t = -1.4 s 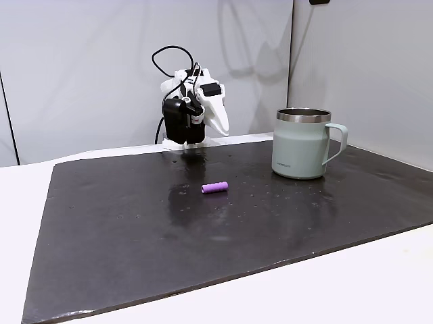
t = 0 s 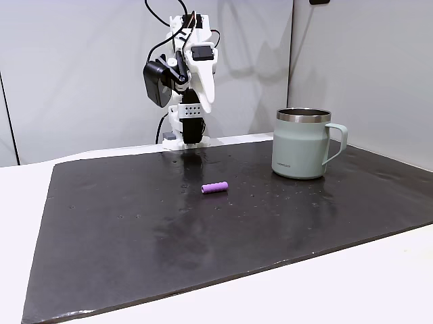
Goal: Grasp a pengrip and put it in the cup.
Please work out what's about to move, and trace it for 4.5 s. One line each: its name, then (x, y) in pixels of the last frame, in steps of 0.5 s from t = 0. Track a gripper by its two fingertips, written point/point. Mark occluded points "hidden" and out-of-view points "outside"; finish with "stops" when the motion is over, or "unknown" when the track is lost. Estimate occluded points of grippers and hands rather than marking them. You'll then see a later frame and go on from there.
purple pen grip: (214, 188) (214, 188) (214, 188) (214, 188) (211, 139) (212, 83) (270, 66) (297, 75) hidden hidden
white robot gripper: (211, 102)/(208, 112) (213, 142)/(209, 143) (214, 182)/(211, 173) (211, 193)/(210, 185) (205, 141)/(206, 136) (206, 83)/(206, 81) (268, 66)/(264, 66) (296, 75)/(291, 77) (315, 72)/(297, 81) (333, 63)/(302, 83)

